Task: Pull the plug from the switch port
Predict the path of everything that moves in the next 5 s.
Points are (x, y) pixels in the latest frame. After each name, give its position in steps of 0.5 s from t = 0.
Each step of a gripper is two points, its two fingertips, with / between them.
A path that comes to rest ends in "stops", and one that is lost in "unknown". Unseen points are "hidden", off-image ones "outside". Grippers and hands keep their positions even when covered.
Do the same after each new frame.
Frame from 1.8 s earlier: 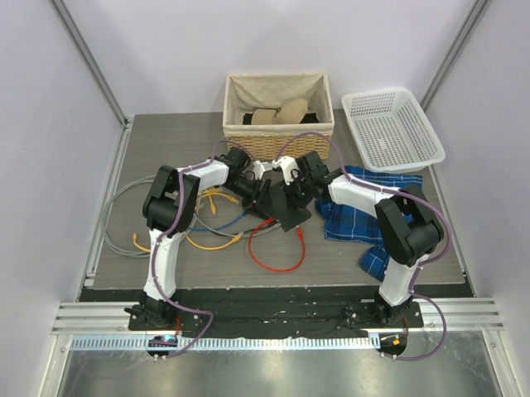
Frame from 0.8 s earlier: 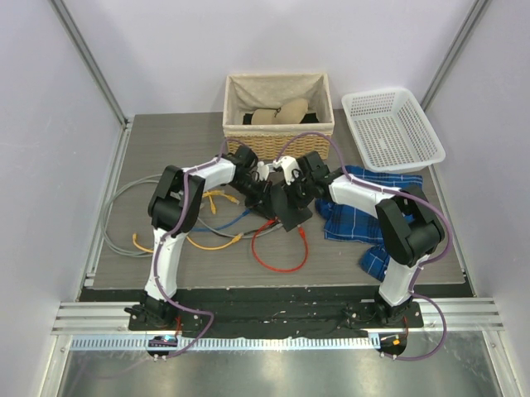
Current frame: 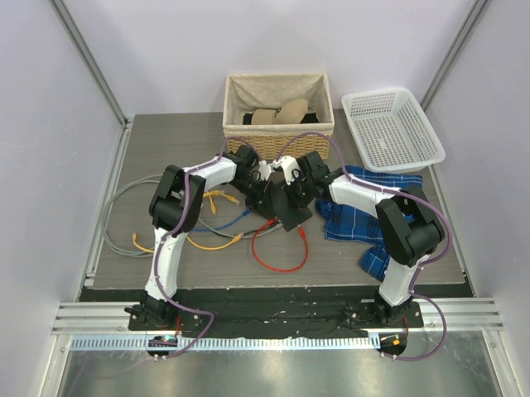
red network cable: (280, 246) (280, 246) (279, 250) (266, 224) (232, 186) (206, 180) stops
robot's left gripper: (273, 220)/(274, 220) (272, 220)/(274, 220) (271, 220)/(272, 220) (251, 190)/(252, 190) (210, 128)/(210, 128) (165, 157)/(167, 156) (194, 159)/(207, 159) (256, 200)/(265, 201) (266, 202)/(274, 202) (265, 205)/(273, 206) (270, 210)/(275, 209)
robot's right gripper: (290, 206)/(291, 205) (290, 205)/(290, 205) (290, 206)/(290, 205) (288, 205)/(289, 205) (287, 203)/(288, 203) (286, 202)/(287, 202) (286, 202)/(287, 201) (291, 204)/(291, 204) (302, 216)/(302, 216) (303, 216)/(303, 216) (297, 209)/(297, 209)

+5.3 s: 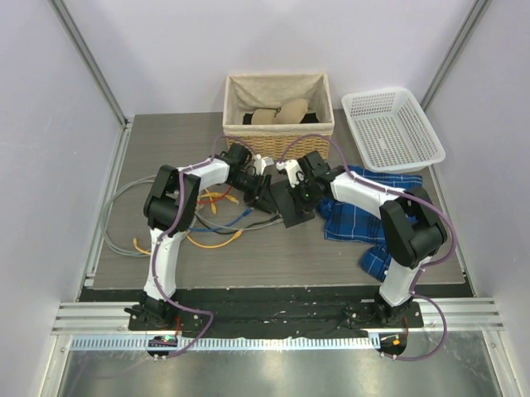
black network cable: (218, 207) (218, 207) (218, 207) (218, 207) (218, 208) (218, 208) (217, 207) (199, 195) stops
robot's left gripper: (271, 212)/(276, 211) (278, 215)/(282, 214) (280, 216)/(283, 215) (280, 216)/(282, 216) (280, 218)/(281, 218) (279, 217)/(280, 217) (277, 218)/(277, 218) (237, 171)/(237, 171) (195, 157)/(205, 158) (265, 168)/(273, 172) (264, 205)/(272, 206)

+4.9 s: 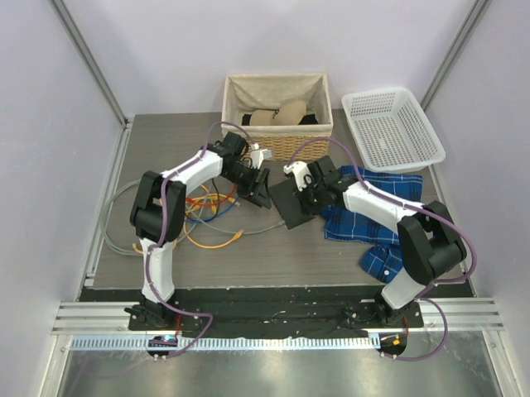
robot's left gripper: (262, 206)/(271, 207) (275, 194)/(283, 195) (265, 216)/(273, 216) (277, 217)/(283, 217) (281, 221)/(286, 220) (282, 221)/(288, 219) (285, 220)/(285, 220) (285, 220)/(285, 220) (285, 221)/(285, 221) (284, 219)/(284, 219) (278, 218)/(279, 218)
robot's right gripper: (304, 211)/(304, 211) (320, 208)/(320, 208) (313, 209)/(313, 209) (311, 210)/(311, 210) (310, 210)/(310, 210) stops

